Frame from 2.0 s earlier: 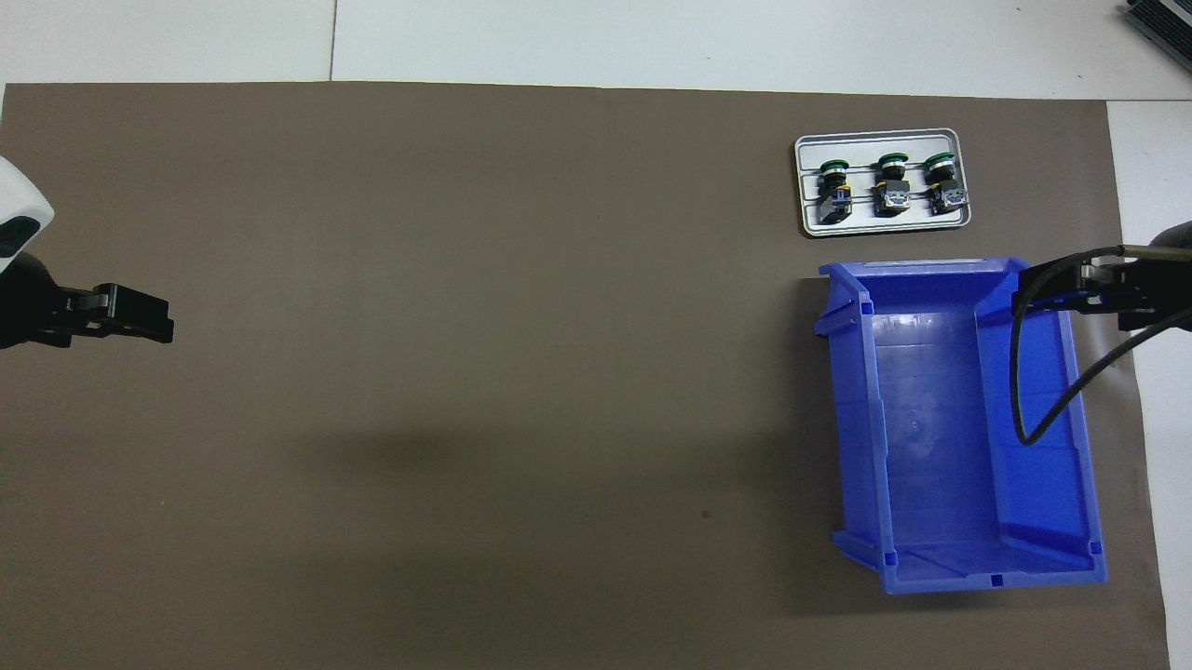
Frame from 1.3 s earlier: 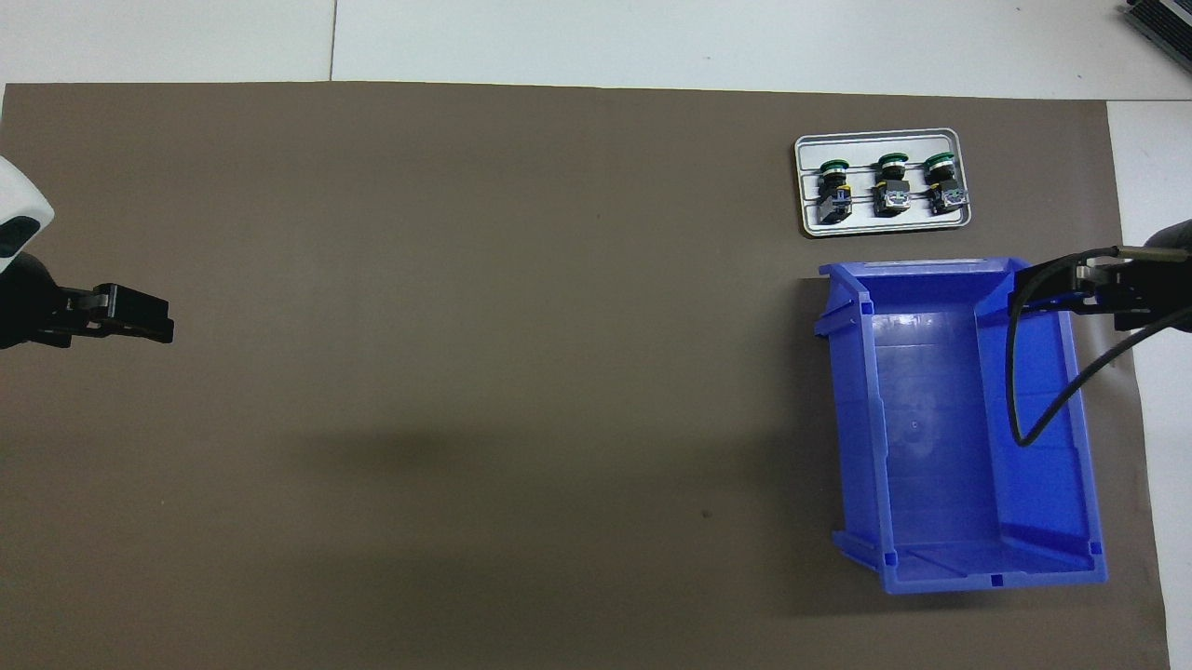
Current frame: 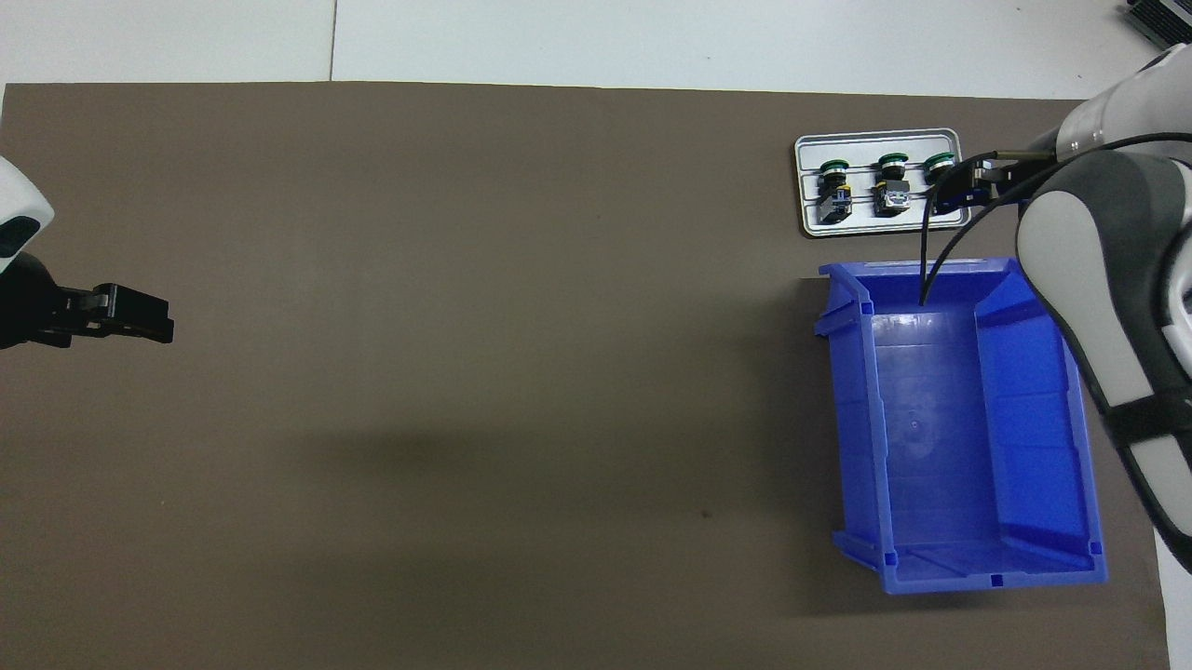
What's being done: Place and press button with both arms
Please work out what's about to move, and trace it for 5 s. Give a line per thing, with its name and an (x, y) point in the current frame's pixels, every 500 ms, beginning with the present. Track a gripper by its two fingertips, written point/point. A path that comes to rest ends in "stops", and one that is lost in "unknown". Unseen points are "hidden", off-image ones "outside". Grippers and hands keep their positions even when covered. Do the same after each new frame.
green push button: (892, 184) hidden hidden hidden hidden hidden hidden hidden hidden (658, 244) hidden
robot's left gripper: (161, 329)/(63, 335) (161, 329)/(63, 335) (161, 329)/(63, 335) (161, 329)/(63, 335) (161, 330)/(63, 335) (165, 330)/(68, 334) (170, 317)/(73, 320) (182, 309)/(89, 309) (194, 309)/(108, 307) (199, 308)/(114, 298) (208, 298)/(131, 277)
robot's right gripper: (1022, 208)/(945, 205) (964, 163)/(898, 162) (925, 169)/(865, 170) (942, 167)/(882, 171) (928, 175)/(872, 178) (919, 182)/(872, 185) (908, 181)/(881, 183) (922, 158)/(894, 155) (842, 186)/(817, 168) (683, 250)/(667, 224) (573, 322)/(562, 295)

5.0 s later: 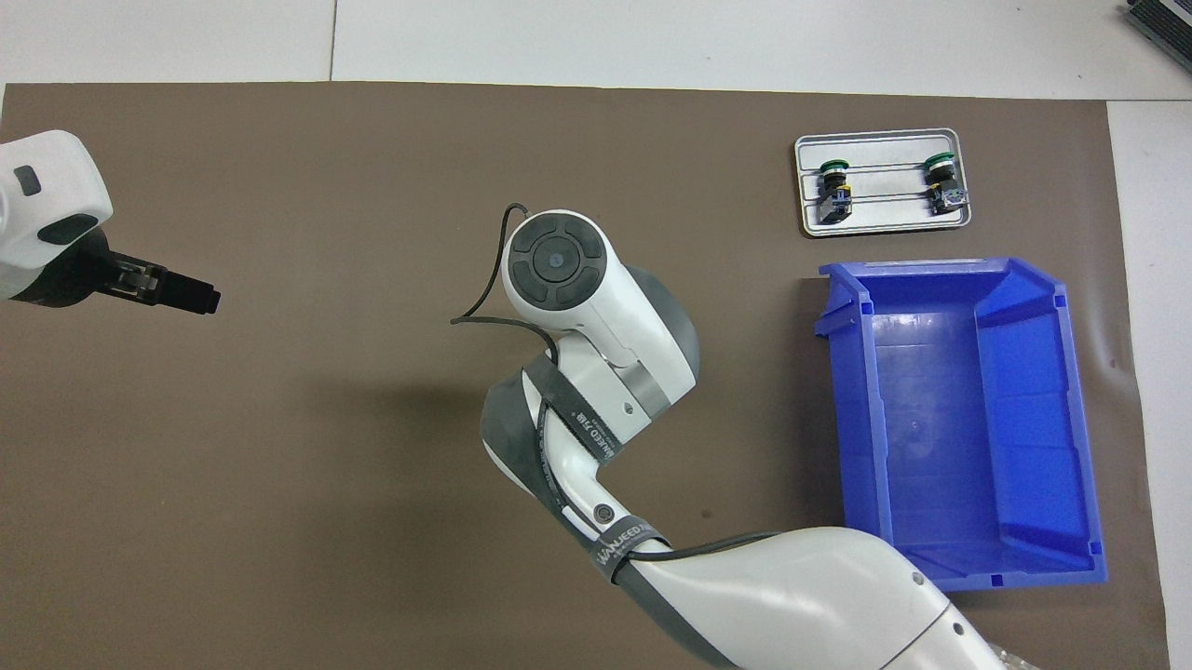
robot's left gripper: (208, 298)/(130, 278) (237, 295)/(174, 259) (315, 284)/(264, 235) (349, 276)/(305, 222) (390, 285)/(350, 228) (454, 303)/(423, 245) (528, 347)/(509, 289) (546, 367)/(531, 312) (546, 388)/(533, 332) (555, 400)/(544, 345) (554, 398)/(544, 349)
robot's right gripper: (575, 320)/(564, 293) (541, 342)/(534, 315) (530, 380)/(522, 353) (534, 389)/(523, 350) (549, 377)/(533, 314) (633, 349)/(613, 282) (741, 303)/(717, 234) (863, 282)/(829, 214) (988, 284)/(925, 230) (1073, 294)/(983, 263) (1131, 291)/(1026, 284)

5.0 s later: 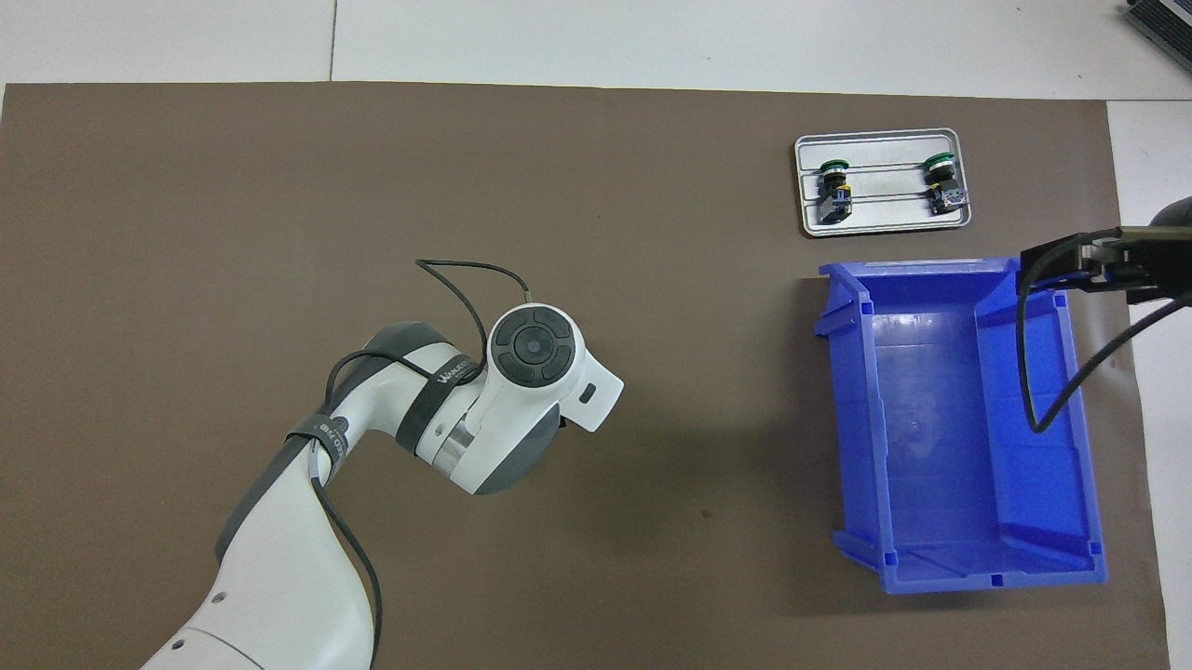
green push button: hidden hidden hidden (389, 266) (383, 263) (374, 259) (401, 297) (449, 289) (479, 295) (521, 316) (554, 335)
robot's left gripper: (554, 399)/(544, 348) (542, 377)/(538, 354) (535, 352)/(530, 329) (443, 275)/(431, 254) (388, 255)/(375, 237) (385, 256)/(372, 238) (413, 297)/(400, 280) (465, 286)/(450, 270) (480, 284)/(464, 267) (536, 315)/(522, 297) (572, 335)/(558, 316)
robot's right gripper: (1129, 291)/(1024, 283) (1132, 300)/(1026, 297) (1128, 308)/(1023, 305) (1116, 299)/(1011, 297) (1103, 282)/(1000, 280) (1104, 283)/(1001, 280) (1116, 283)/(1011, 281) stops

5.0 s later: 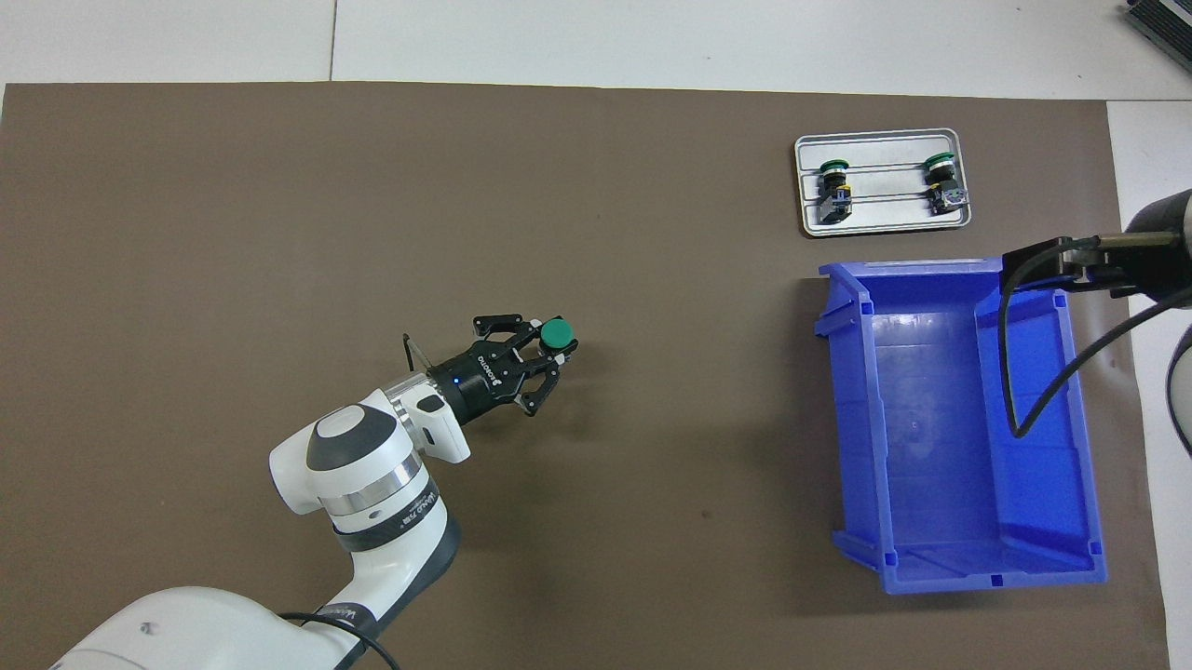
green push button: (557, 337) (562, 353) (560, 358) (555, 365) (553, 371) stops
robot's left gripper: (573, 336)/(559, 317) (579, 355)/(566, 335) (576, 359)/(563, 340) (572, 364)/(559, 345) (569, 370)/(556, 350) (567, 372)/(555, 352) (567, 372)/(554, 352) (566, 374)/(553, 354) (565, 377)/(550, 354) stops
robot's right gripper: (1114, 284)/(1009, 283) (1114, 284)/(1009, 283) (1112, 290)/(1008, 289) (1099, 316)/(997, 314) (1096, 329)/(995, 325) (1097, 318)/(996, 314) stops

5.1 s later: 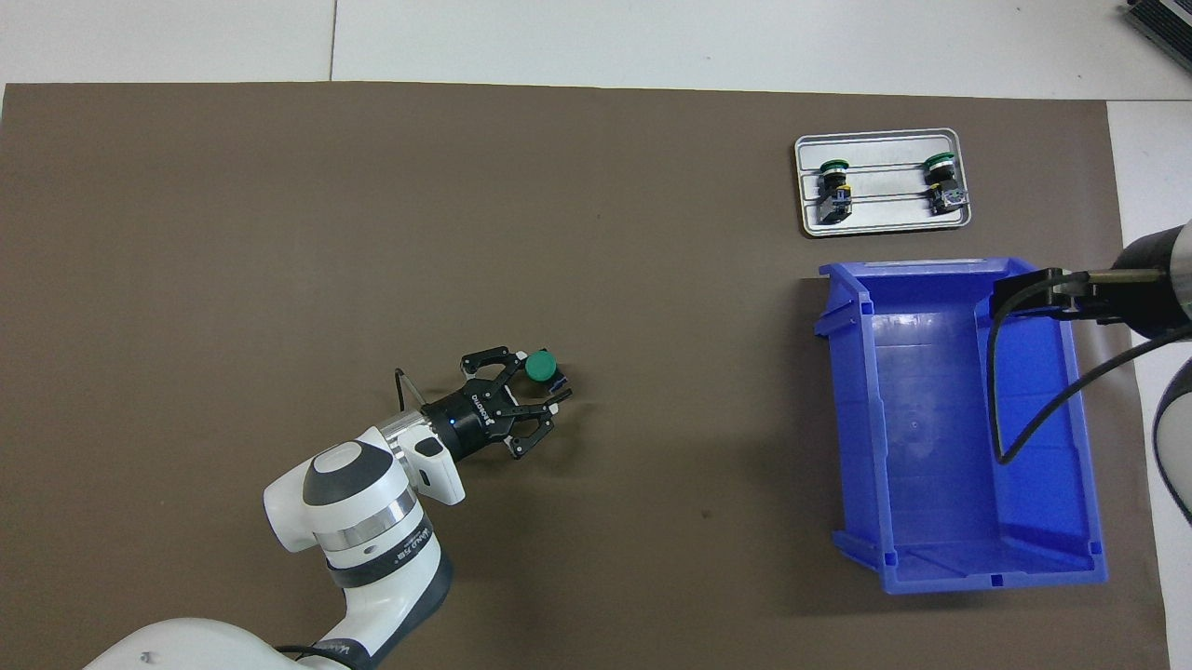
robot's left gripper: (567, 386)/(544, 351) (569, 394)/(541, 350) (574, 402)/(543, 351) (581, 410)/(548, 354) (566, 404)/(530, 350) (558, 405)/(518, 353) (547, 402)/(505, 351) (494, 361)/(447, 312) (375, 299)/(323, 251) (190, 276)/(141, 219) (17, 264)/outside

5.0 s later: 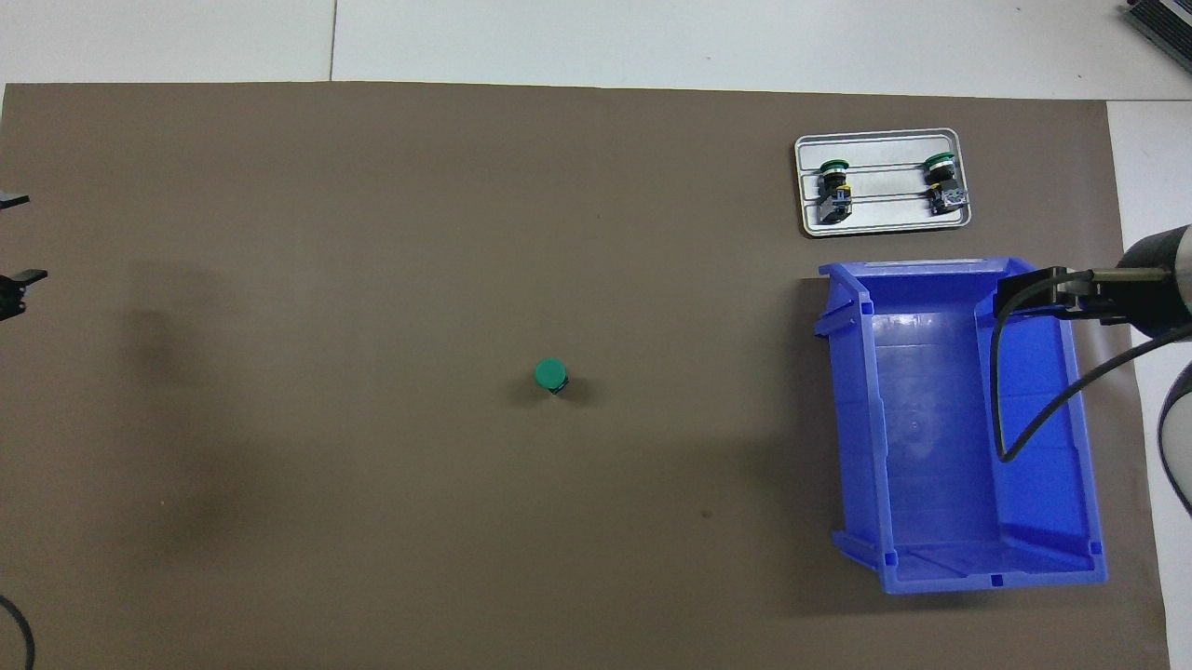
robot's left gripper: (30, 266)/(8, 195) outside outside outside/(13, 100) (224, 251)/(183, 167) (367, 308)/(289, 271) (423, 331)/(377, 325) (440, 356)/(439, 355) (492, 348)/(491, 348) (519, 350)/(518, 350) (539, 348)/(538, 348)

